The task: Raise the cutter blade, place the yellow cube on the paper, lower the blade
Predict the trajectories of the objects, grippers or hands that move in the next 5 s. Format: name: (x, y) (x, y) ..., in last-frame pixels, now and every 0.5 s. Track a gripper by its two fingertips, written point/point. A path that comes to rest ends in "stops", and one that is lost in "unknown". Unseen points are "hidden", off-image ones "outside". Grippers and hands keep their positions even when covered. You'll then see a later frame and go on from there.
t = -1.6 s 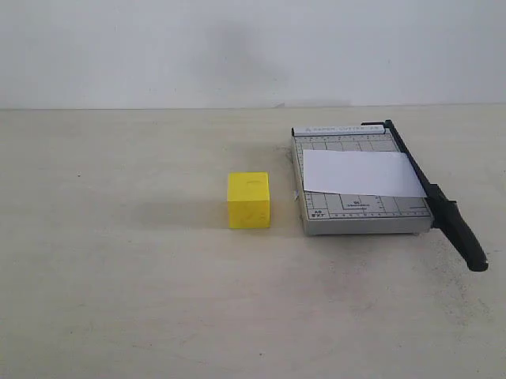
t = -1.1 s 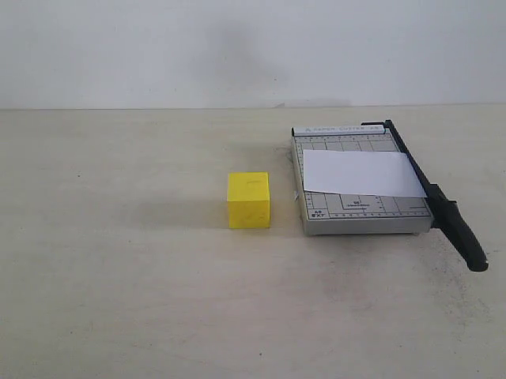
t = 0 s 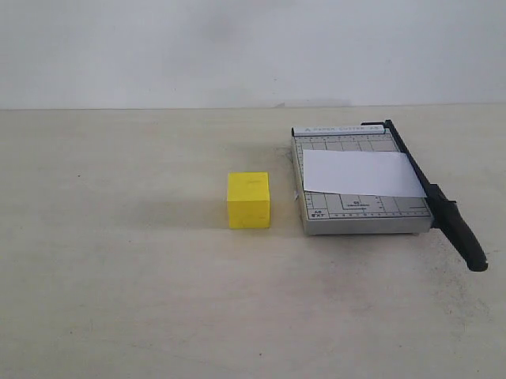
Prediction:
black cutter blade with handle: (441, 205) (441, 205) (442, 201) (448, 179) (454, 148) stops
robot's left gripper: outside outside outside outside outside outside outside outside outside outside (58, 13)/(61, 11)
robot's right gripper: outside (502, 206)/outside (484, 249)/outside (504, 234)/outside outside outside outside outside outside outside outside

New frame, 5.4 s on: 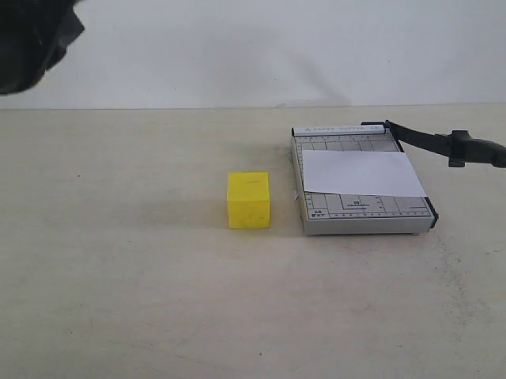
white paper sheet: (361, 173) (361, 173) (361, 173) (361, 173) (361, 173) (364, 173) (378, 173) (386, 170) stops
robot's left gripper: (74, 26)/(77, 23) (154, 60)/(157, 62) (287, 133)/(290, 134) (401, 162)/(404, 163) (367, 180)/(370, 181) (373, 188)/(376, 189) (388, 192)/(391, 193) (403, 185)/(406, 186) (398, 175)/(401, 176) (401, 157)/(404, 158) (308, 143)/(311, 143)

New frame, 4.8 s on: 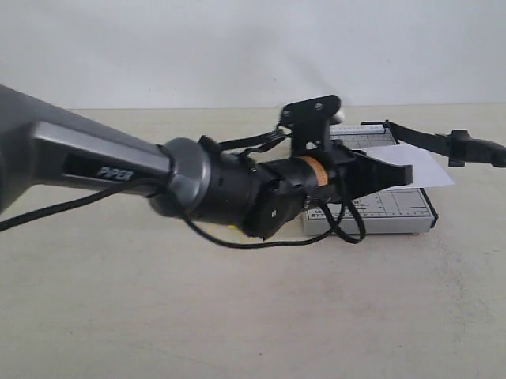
yellow cube: (248, 200) (248, 200) (248, 200) (248, 200) (248, 186) (325, 132) (372, 125) (364, 148) (355, 159) stops
robot's left gripper: (374, 168)/(377, 168) (237, 164)/(241, 164) (216, 191)/(289, 194) (226, 188)/(287, 196) (229, 196)/(269, 203) (312, 134)/(354, 153) (375, 132)/(407, 160) (351, 144)/(380, 171) (346, 143)/(379, 174) (347, 114)/(392, 153) (388, 107)/(399, 113)

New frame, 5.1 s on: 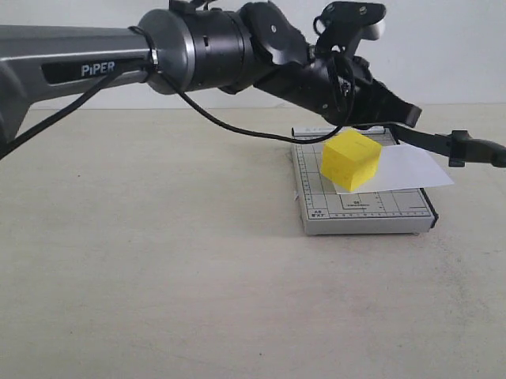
robot's left gripper: (387, 119)/(392, 120) (283, 108)/(287, 108) (138, 55)/(142, 57) outside outside outside outside outside outside outside outside

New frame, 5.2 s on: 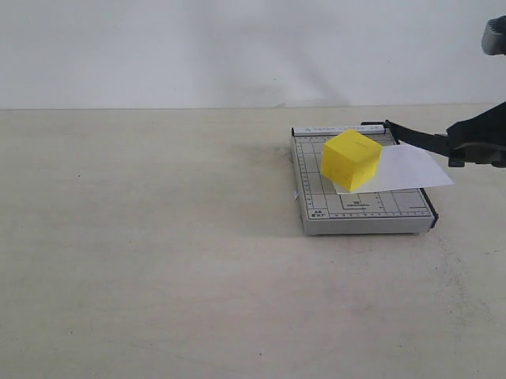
white paper sheet: (386, 168) (386, 168) (384, 169) (373, 170) stops
black cutter blade with handle: (454, 146) (450, 170) (446, 191) (441, 205) stops
robot's right gripper: outside outside (503, 242)/outside (477, 316)/outside outside outside outside outside outside stops

